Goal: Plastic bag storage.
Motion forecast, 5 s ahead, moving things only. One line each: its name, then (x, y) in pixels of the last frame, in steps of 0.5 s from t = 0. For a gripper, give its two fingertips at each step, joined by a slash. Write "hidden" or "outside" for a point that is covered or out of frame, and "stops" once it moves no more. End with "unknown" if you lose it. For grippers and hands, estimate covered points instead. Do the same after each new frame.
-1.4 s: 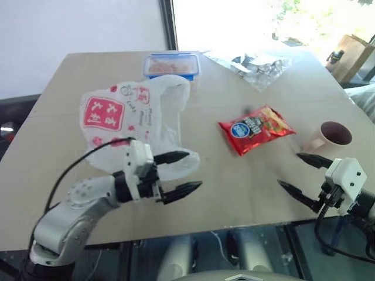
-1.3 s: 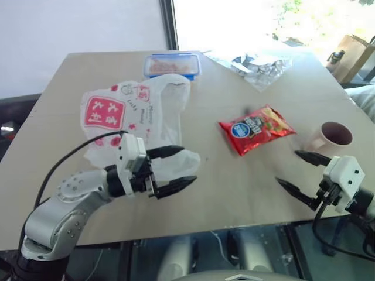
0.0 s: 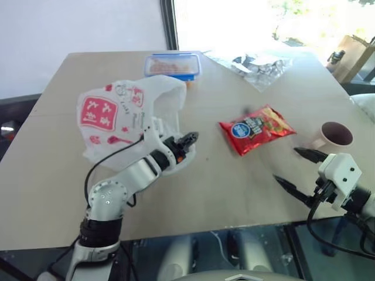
white plastic bag with red print: (134, 125) (135, 123) (144, 135) (144, 135) (144, 139) (127, 157) (128, 161) (109, 171) (128, 147) (143, 133) (143, 134)
red snack packet: (256, 129) (256, 129) (254, 128) (246, 133) (202, 162) (194, 160) (203, 173) (189, 140) (197, 125) (190, 129) (172, 132)
left gripper: (197, 133)/(198, 136) (181, 150)/(182, 152) (176, 169)/(178, 172) (176, 160)/(177, 162) (185, 167)/(186, 169) (192, 189)/(193, 192) (189, 187)/(190, 190) (192, 232)/(192, 237) (194, 204)/(195, 208) (195, 185)/(196, 188) (195, 176)/(196, 179)
right gripper: (293, 148)/(272, 174) (270, 135)/(254, 152) (251, 134)/(248, 129) (245, 140)/(243, 136) (203, 167)/(203, 164) (197, 164)/(195, 162) (206, 172)/(205, 171) (192, 142)/(190, 140) (200, 129)/(199, 127) (189, 133)/(188, 131) (168, 136)/(166, 134)

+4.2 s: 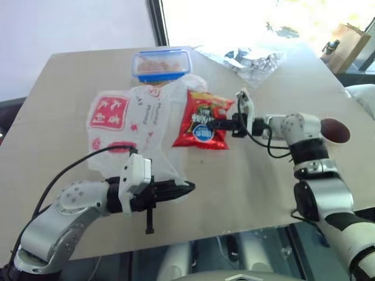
white plastic bag with red print: (142, 133) (144, 133) (142, 135) (143, 135) (148, 134) (149, 134) (150, 134) (147, 132) (137, 128) (137, 135) (135, 141)
red snack packet: (203, 121) (180, 134) (166, 131) (165, 128) (168, 128) (168, 128) (169, 128) (164, 126) (157, 121) (145, 121) (141, 120)
pink mug: (326, 140) (326, 140) (326, 140) (326, 140) (326, 140) (326, 140) (326, 140) (266, 124) (188, 121) (165, 123) (153, 139)
left gripper: (194, 184)/(195, 187) (195, 185)/(196, 188) (195, 171)/(196, 174) (198, 155)/(199, 158) (200, 149)/(202, 152) (202, 148)/(204, 151) (204, 148)/(206, 151) (195, 135)/(197, 138) (185, 129)/(187, 132) (192, 152)/(194, 155) (195, 154)/(197, 157)
right gripper: (207, 125)/(206, 124) (178, 138)/(176, 136) (161, 135)/(160, 133) (181, 123)/(172, 127) (257, 121)/(238, 135) (293, 129)/(268, 143) (316, 139)/(287, 149) (250, 130)/(240, 132) (177, 132)/(175, 134) (154, 129)/(151, 131) (155, 149)/(153, 152)

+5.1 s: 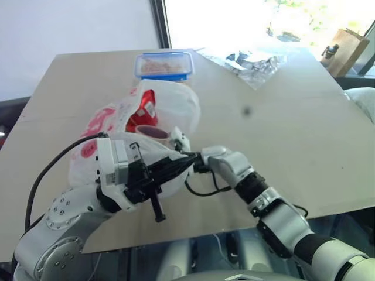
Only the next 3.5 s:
white plastic bag with red print: (135, 142) (137, 143) (135, 147) (138, 145) (156, 133) (178, 77) (201, 82) (223, 106)
red snack packet: (141, 120) (146, 130) (153, 133) (157, 135) (157, 128) (193, 82) (212, 89) (225, 110)
pink mug: (151, 143) (171, 139) (174, 147) (176, 150) (187, 134) (190, 102) (216, 108) (248, 123)
left gripper: (196, 154)/(197, 157) (195, 150)/(197, 154) (191, 151)/(193, 154) (191, 154)/(192, 157) (163, 109)/(166, 111) (78, 19)/(83, 20) (102, 34)/(105, 35) (156, 76)/(158, 79)
right gripper: (157, 154)/(155, 157) (166, 127)/(168, 147) (192, 108)/(182, 120) (203, 103)/(198, 106) (214, 98)/(212, 100) (253, 19)/(251, 20) (278, 40)/(276, 41) (297, 89)/(296, 91)

